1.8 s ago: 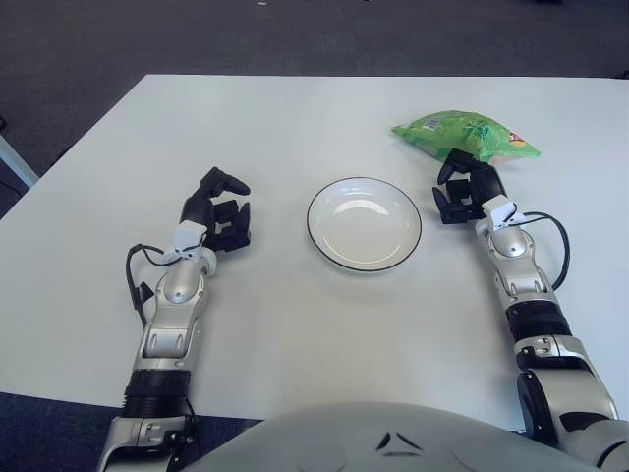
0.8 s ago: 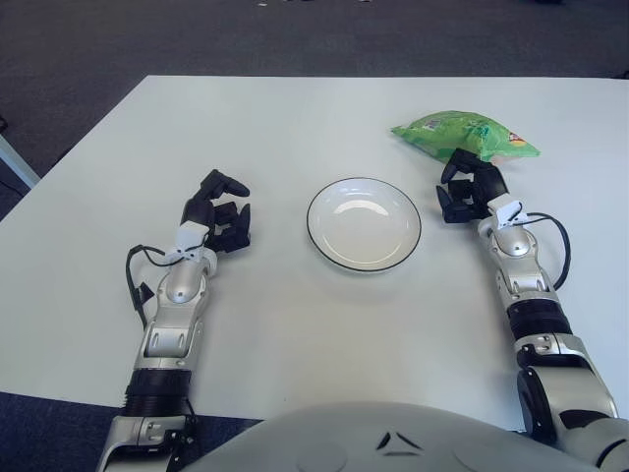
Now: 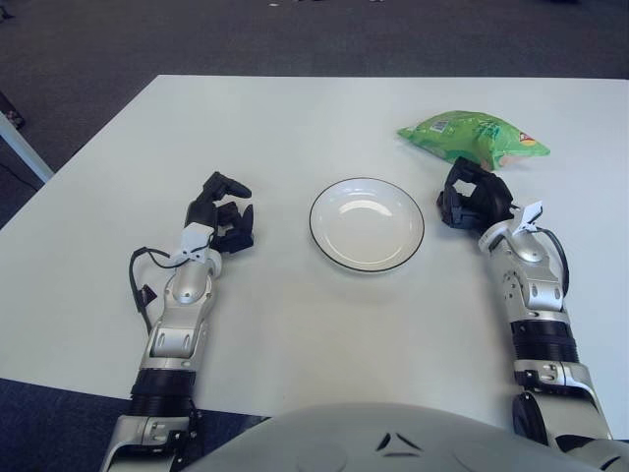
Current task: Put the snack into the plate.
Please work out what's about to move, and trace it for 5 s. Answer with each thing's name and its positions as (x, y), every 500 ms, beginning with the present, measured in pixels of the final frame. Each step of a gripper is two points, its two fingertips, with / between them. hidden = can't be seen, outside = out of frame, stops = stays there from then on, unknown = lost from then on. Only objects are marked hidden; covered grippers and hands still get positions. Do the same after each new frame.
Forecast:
right gripper: (446, 189)/(446, 191) (462, 185)/(458, 184) (505, 162)/(498, 157) (509, 143)/(501, 141) (491, 123)/(492, 117) (472, 110)/(480, 97) (453, 98)/(466, 77) (445, 88)/(457, 60) (452, 92)/(460, 61) (459, 97)/(463, 62) (463, 105)/(465, 68)

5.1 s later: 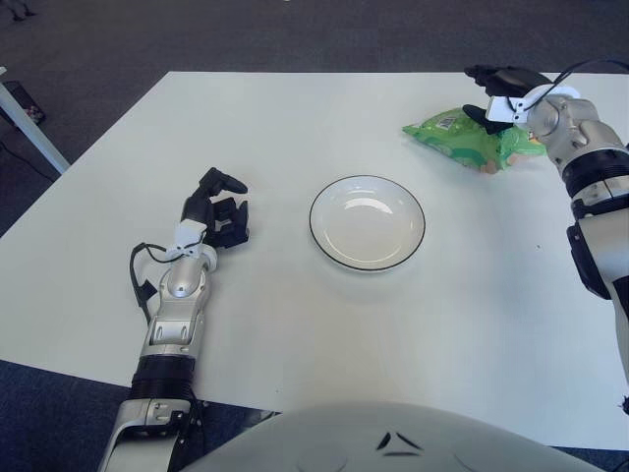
green snack bag: (476, 139) (477, 147) (476, 149) (480, 159) (485, 168) (487, 177) (488, 183) stops
right gripper: (463, 107)/(465, 71) (466, 138)/(468, 111) (463, 148)/(464, 120) (470, 155)/(458, 132) (477, 162)/(452, 143) (482, 163)/(454, 138) (486, 160)/(461, 124) (489, 154)/(472, 109) (488, 157)/(475, 112) (487, 171)/(469, 127) (485, 189)/(466, 144)

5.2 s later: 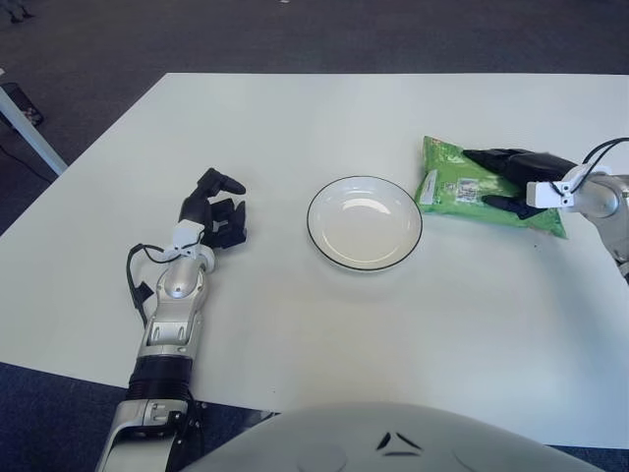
green snack bag: (489, 188) (485, 193) (484, 191) (482, 186) (478, 181) (477, 180) (475, 180) (469, 173) (461, 165) (454, 155) (449, 137)
right gripper: (483, 199)/(463, 152) (478, 204)/(460, 159) (475, 200)/(462, 156) (471, 194)/(471, 151) (469, 191)/(477, 150) (471, 190)/(476, 149) (471, 186)/(476, 145) (470, 172)/(475, 137) (470, 156)/(473, 128) (470, 140)/(472, 121) (473, 120)/(470, 120)

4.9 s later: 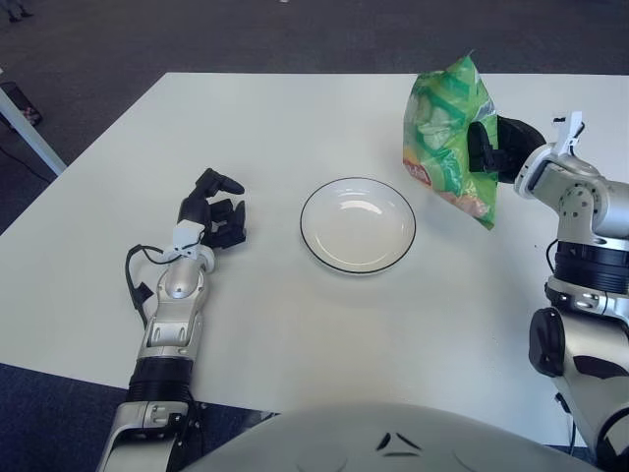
green snack bag: (451, 142) (440, 121) (414, 120) (393, 126) (379, 140) (372, 153) (371, 169) (371, 186) (371, 194) (371, 202) (371, 208)
right gripper: (475, 124)/(472, 123) (466, 102)/(464, 110) (438, 101)/(438, 103) (415, 107)/(415, 100) (395, 126)/(391, 101) (385, 147)/(377, 108) (383, 170)/(367, 128) (385, 190)/(361, 151) (388, 199)/(361, 163) (390, 207)/(361, 174) (392, 213)/(361, 184)

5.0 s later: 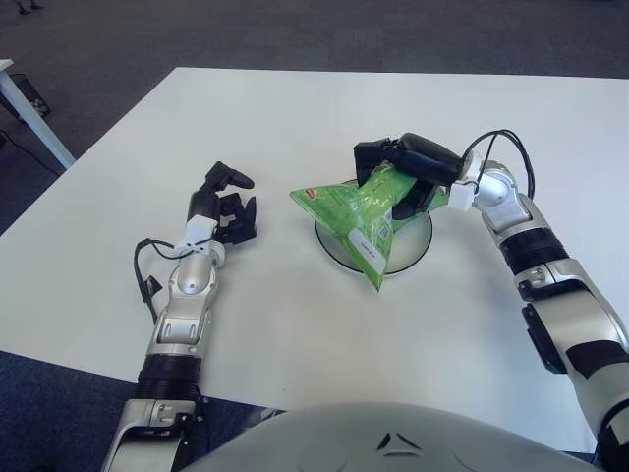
green snack bag: (371, 208) (377, 207) (379, 205) (381, 203) (382, 202) (384, 201) (390, 199) (392, 199) (390, 200) stops
right gripper: (392, 213)/(361, 184) (394, 217)/(366, 181) (413, 216)/(364, 169) (432, 216)/(362, 157) (445, 204)/(369, 133) (452, 160)/(389, 88) (444, 126)/(407, 90) (443, 130)/(438, 90) (447, 136)/(448, 99) (453, 152)/(453, 123) (461, 174)/(458, 155)

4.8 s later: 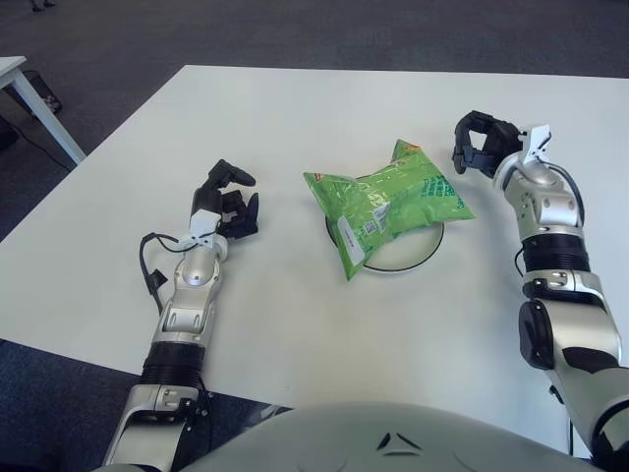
green snack bag: (386, 200) (386, 200) (385, 200) (384, 200) (383, 201) (383, 201) (380, 201) (376, 202) stops
left gripper: (257, 194)/(255, 183) (257, 194)/(255, 183) (255, 194)/(253, 183) (253, 194)/(251, 183) (251, 192)/(249, 181) (248, 190)/(247, 179) (238, 191)/(238, 179) (226, 194)/(228, 182) (224, 196)/(226, 185) (235, 190)/(237, 180) (247, 186)/(248, 175)
right gripper: (459, 169)/(456, 148) (464, 181)/(462, 165) (461, 169)/(461, 159) (457, 157)/(459, 153) (455, 152)/(458, 151) (454, 152)/(457, 151) (457, 158)/(460, 156) (458, 162)/(461, 159) (458, 159)/(462, 156) stops

